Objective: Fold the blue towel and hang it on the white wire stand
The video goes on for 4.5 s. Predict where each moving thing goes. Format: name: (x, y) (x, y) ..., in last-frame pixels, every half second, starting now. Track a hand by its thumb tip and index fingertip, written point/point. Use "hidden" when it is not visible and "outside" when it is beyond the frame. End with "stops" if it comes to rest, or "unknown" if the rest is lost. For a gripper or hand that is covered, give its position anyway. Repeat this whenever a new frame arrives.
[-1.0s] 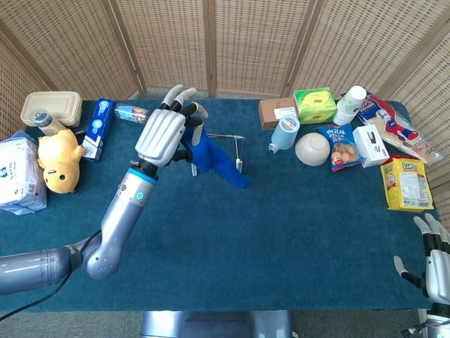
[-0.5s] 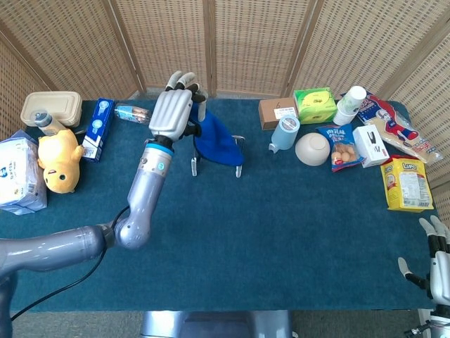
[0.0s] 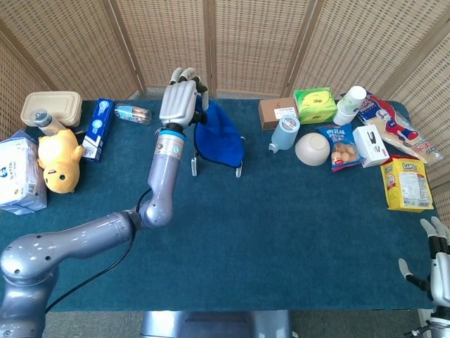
blue towel: (217, 137) (218, 136) (218, 138) (219, 143) (219, 147) stops
left robot hand: (205, 113)/(205, 109) (204, 111)/(205, 108) (207, 115)/(204, 93) (210, 117)/(204, 75) (207, 113)/(201, 62) (195, 123)/(186, 71) (135, 175)/(124, 125) (69, 232)/(57, 186) (32, 269)/(16, 227) (20, 283)/(2, 243)
right robot hand: (401, 259)/(422, 220) (404, 262)/(427, 223) (405, 263)/(428, 223) (404, 261)/(426, 220) (404, 258)/(427, 217) (404, 251)/(426, 209) (395, 242)/(412, 199) (388, 237)/(400, 194) (382, 238)/(391, 196) (378, 239)/(386, 197)

